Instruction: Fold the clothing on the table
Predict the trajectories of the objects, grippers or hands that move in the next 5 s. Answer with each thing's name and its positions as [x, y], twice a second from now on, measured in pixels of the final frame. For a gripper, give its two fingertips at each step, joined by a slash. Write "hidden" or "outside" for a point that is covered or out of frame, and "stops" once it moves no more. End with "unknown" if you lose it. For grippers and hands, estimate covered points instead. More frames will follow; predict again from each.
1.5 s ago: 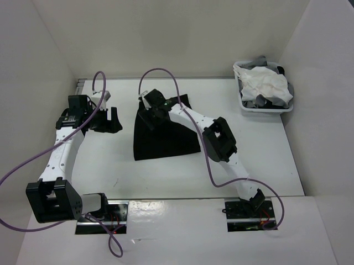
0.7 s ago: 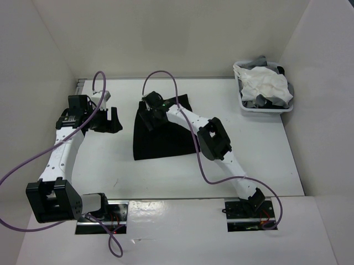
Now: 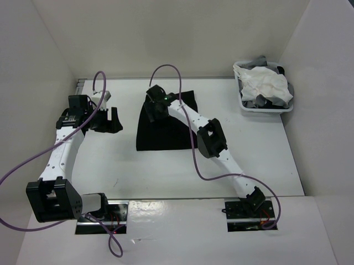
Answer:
robot's left gripper: [108, 125]/[122, 127] [109, 126]/[123, 128] [118, 132]/[128, 133] [134, 143]/[140, 144] [134, 146]/[140, 146] [136, 143]/[142, 143] [140, 143]/[140, 143] stops
robot's right gripper: [154, 120]/[168, 115] [157, 118]/[171, 113] [163, 123]/[177, 114] [204, 115]/[220, 111] [202, 116]/[218, 112] [202, 117]/[218, 112] [202, 118]/[218, 114] [202, 134]/[216, 129] [199, 143]/[212, 139] [195, 146]/[204, 142] [195, 146]/[200, 144]

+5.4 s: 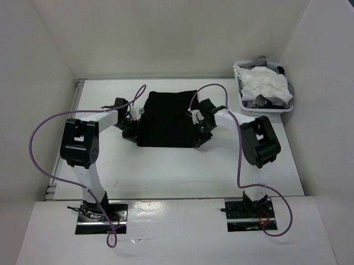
black skirt: [170, 120] [169, 122] [168, 125] [168, 132] [167, 133] [166, 129] [167, 127] [169, 125] [170, 123] stops
robot's left gripper: [140, 143]/[140, 143] [141, 145]/[141, 145] [138, 140]/[138, 140] [133, 143]/[133, 143] [132, 139]/[132, 139] [132, 126]/[132, 126] [134, 120]/[134, 120] [132, 115]/[136, 115] [127, 111]/[136, 111] [110, 92]/[125, 96] [91, 109]/[110, 111]
robot's right gripper: [194, 147]/[198, 145] [196, 147]/[196, 147] [196, 143]/[196, 143] [196, 157]/[196, 157] [194, 150]/[194, 150] [199, 137]/[199, 137] [196, 130]/[196, 130] [196, 121]/[196, 121] [197, 103]/[201, 103] [181, 98]/[189, 94] [170, 137]/[177, 129]

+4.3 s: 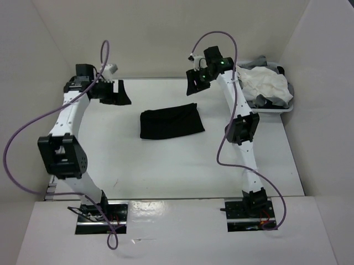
robot's left gripper: [118, 101]/[131, 102] [101, 111]/[116, 111] [87, 111]/[107, 114] [87, 114]/[107, 116] [87, 114]/[107, 116] [90, 114]/[109, 117] [118, 123]/[132, 125] [135, 113]/[146, 115] [133, 112]/[143, 114] [141, 117]/[149, 120] [145, 116]/[149, 117]
robot's right gripper: [187, 95]/[194, 93] [173, 132]/[181, 124] [168, 132]/[175, 123] [161, 128]/[168, 120] [166, 120]/[173, 114] [162, 108]/[171, 101] [190, 124]/[200, 118] [198, 122]/[209, 117] [198, 123]/[208, 118] stops

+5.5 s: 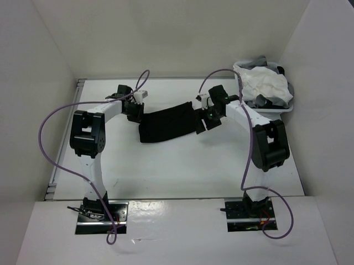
black skirt: [169, 123] [168, 126] [168, 129] [168, 129] [168, 129] [168, 129] [168, 129] [168, 129] [168, 129] stops
robot's left gripper: [144, 123]/[144, 123] [144, 129]/[144, 129] [143, 133]/[143, 133] stops
robot's right gripper: [197, 133]/[207, 129] [196, 132]/[206, 130] [196, 131]/[205, 130] [193, 129]/[201, 129] [193, 130]/[199, 130] [199, 125]/[207, 126] [198, 125]/[205, 126] [194, 126]/[200, 126] [194, 127]/[198, 128] [196, 128]/[196, 128] [188, 121]/[188, 121]

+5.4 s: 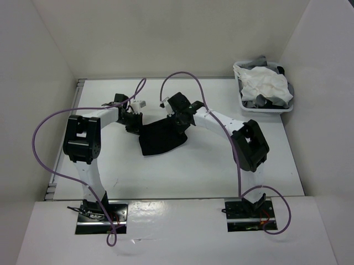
black skirt: [162, 136] [159, 137] [157, 139] [155, 138] stops
robot's left gripper: [145, 135]/[145, 135] [145, 135]/[145, 135] [145, 135]/[145, 135] [145, 135]/[145, 135] [145, 135]/[145, 135] [122, 128]/[134, 127] [133, 118]/[146, 123] [151, 139]/[159, 143] [149, 145]/[158, 150] [134, 140]/[146, 143] [91, 111]/[112, 114]
robot's right gripper: [179, 130]/[179, 130] [170, 125]/[170, 125] [161, 129]/[161, 129] [152, 134]/[152, 134] [144, 148]/[149, 140] [165, 133]/[172, 121] [192, 128]/[202, 118] [202, 124]/[214, 115] [202, 124]/[214, 115] [202, 124]/[214, 116] [218, 114]/[236, 109]

